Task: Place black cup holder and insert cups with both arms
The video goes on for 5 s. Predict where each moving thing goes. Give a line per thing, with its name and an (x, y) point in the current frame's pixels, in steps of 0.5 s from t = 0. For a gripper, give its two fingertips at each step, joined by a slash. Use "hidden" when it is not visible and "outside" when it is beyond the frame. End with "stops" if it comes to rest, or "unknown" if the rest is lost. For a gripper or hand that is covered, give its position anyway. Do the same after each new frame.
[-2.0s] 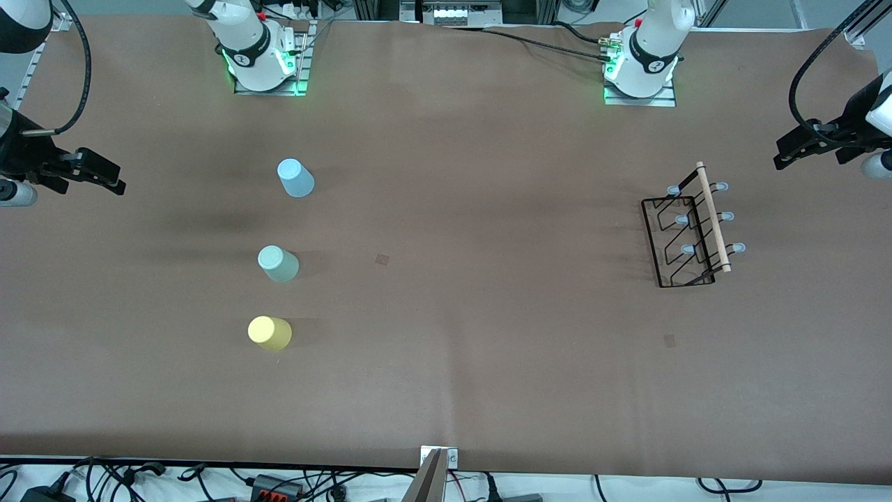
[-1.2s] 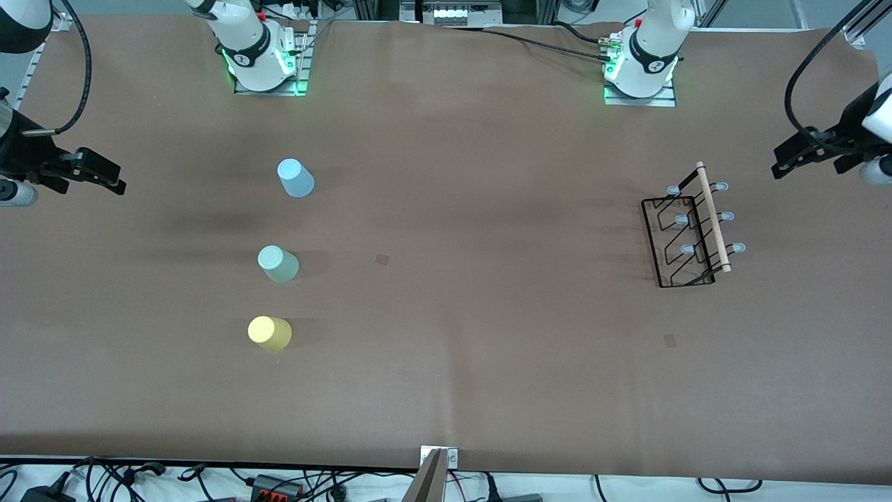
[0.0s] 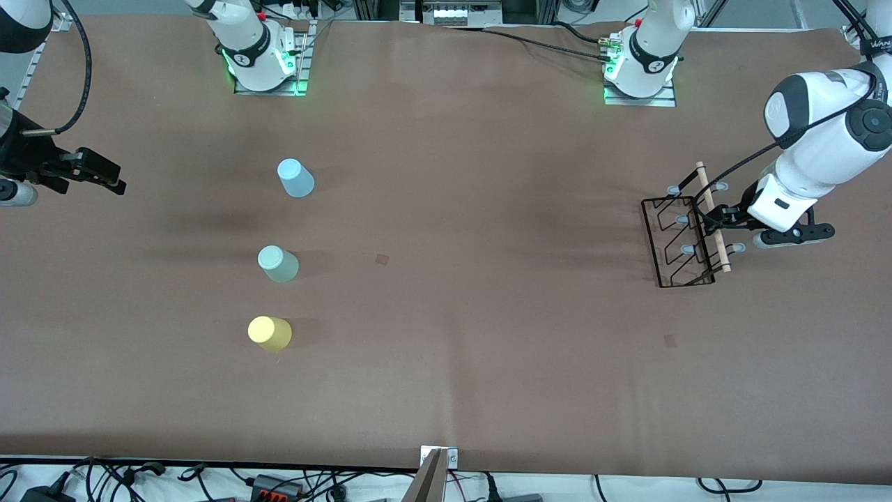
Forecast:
black wire cup holder with wooden handle: (691, 233) (691, 233) (691, 233) (683, 235) (643, 238) (541, 237) (467, 245) (446, 253) stops
robot's left gripper: (708, 232)/(749, 227) (707, 230)/(740, 226) (704, 227)/(726, 224) (706, 226)/(712, 226) (677, 231)/(684, 231) (539, 228)/(546, 227) (459, 240)/(465, 240) (432, 249)/(439, 249) (433, 260)/(451, 260) (498, 266)/(547, 256) (643, 267)/(693, 242)
robot's right gripper: (68, 189)/(121, 190) (68, 189)/(121, 190) (68, 189)/(120, 190) (73, 191)/(125, 192) (152, 227)/(198, 223) (217, 254)/(258, 250) (239, 257)/(276, 256) (245, 257)/(281, 259) (247, 256)/(283, 259) (252, 255)/(284, 258) (254, 261)/(279, 263)

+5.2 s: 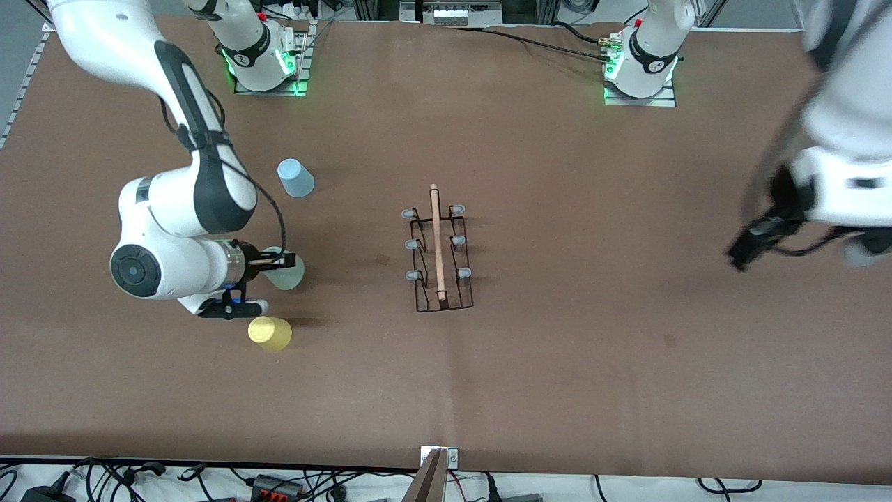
pale green cup: (283, 269) (339, 241) (389, 215) (402, 212) (406, 214) (410, 216) stops
robot's left gripper: (739, 266)/(785, 232) (793, 255)/(830, 216) (788, 255)/(826, 218) (799, 254)/(847, 225) (812, 205)/(871, 206) (824, 195)/(885, 195) (835, 199)/outside (831, 193)/outside (827, 190)/(887, 187) stops
robot's right gripper: (264, 259)/(291, 259) (345, 220)/(374, 221) (371, 203)/(400, 205) (382, 202)/(410, 204) (390, 201)/(418, 202) (398, 202)/(427, 202) (371, 218)/(410, 225) (263, 294)/(300, 311) (232, 332)/(272, 338) (234, 331)/(273, 334) (247, 331)/(276, 334)

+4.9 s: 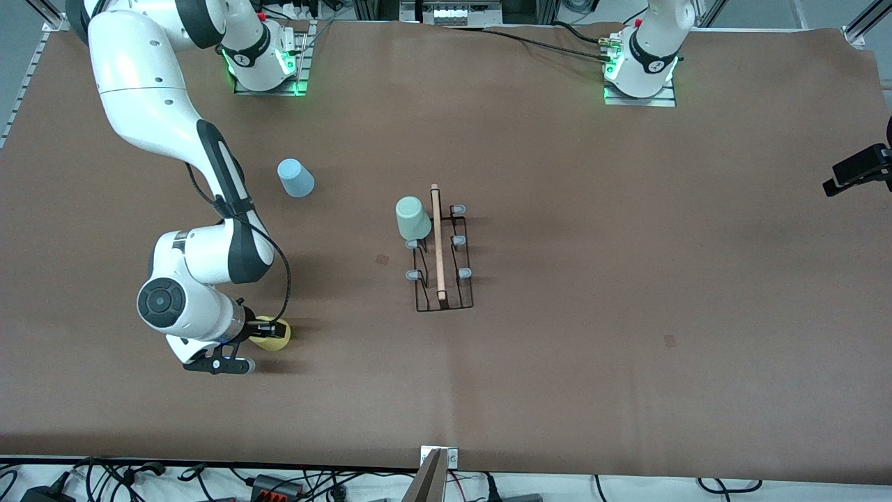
yellow cup: (269, 332) (279, 331) (324, 311) (387, 280) (408, 281) (407, 283) (414, 282) stops
robot's right gripper: (244, 331)/(277, 334) (253, 334)/(280, 335) (293, 309)/(322, 306) (367, 277)/(396, 280) (390, 276)/(418, 280) (389, 279)/(417, 283) (393, 281)/(420, 285) (373, 281)/(413, 286) (253, 281)/(298, 287) (102, 262)/(157, 265) (34, 229)/(92, 233)

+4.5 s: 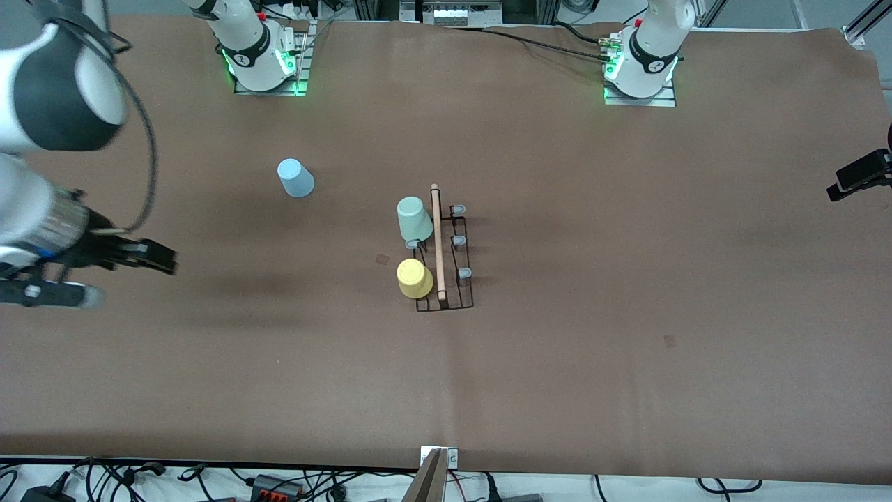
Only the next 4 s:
robot's right gripper: (120, 265)/(174, 269) (32, 231)/(90, 235) (54, 198)/(110, 201) (69, 176)/(122, 179) (65, 179)/(118, 181) (66, 179)/(119, 181) (65, 177)/(118, 179) stops

